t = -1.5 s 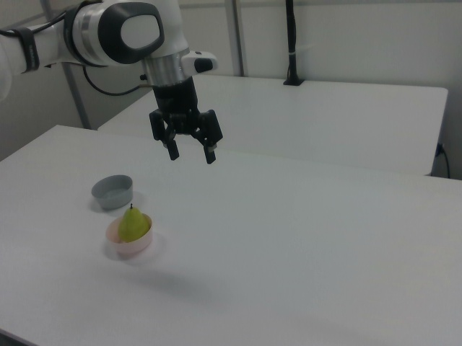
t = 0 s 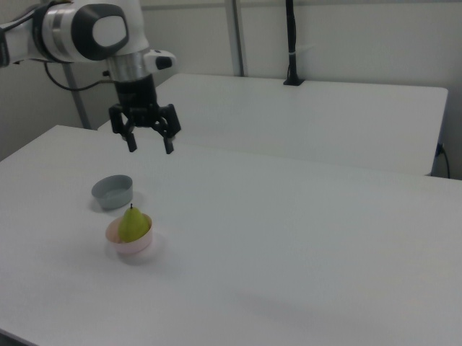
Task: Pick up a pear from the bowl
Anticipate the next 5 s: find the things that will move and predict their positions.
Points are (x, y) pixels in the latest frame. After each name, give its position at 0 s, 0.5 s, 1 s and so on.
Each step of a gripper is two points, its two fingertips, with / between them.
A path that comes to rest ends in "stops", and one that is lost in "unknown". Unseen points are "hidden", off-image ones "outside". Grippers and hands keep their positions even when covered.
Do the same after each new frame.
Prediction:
green pear: (134, 227) (134, 227) (134, 227) (134, 227) (134, 227) (130, 216) (126, 201) (121, 187) (142, 183) (168, 181) (185, 194)
gripper: (170, 153)/(136, 151) (133, 150)/(99, 151) (130, 181)/(96, 183) (138, 207)/(105, 210) (145, 221)/(114, 223) (146, 228)/(118, 230) (143, 229)/(120, 231) (135, 196)/(111, 199) (133, 176)/(107, 178) (182, 184)/(155, 183) (194, 195)/(169, 194)

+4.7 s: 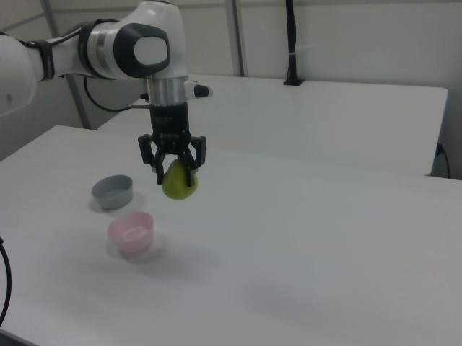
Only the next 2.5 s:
green pear: (179, 180) (189, 205) (194, 220) (196, 227) (197, 233) (197, 233)
gripper: (190, 186)/(164, 184) (200, 207)/(175, 206) (208, 232)/(184, 231) (209, 236)/(181, 234) (211, 210)/(178, 209) (194, 165)/(158, 163)

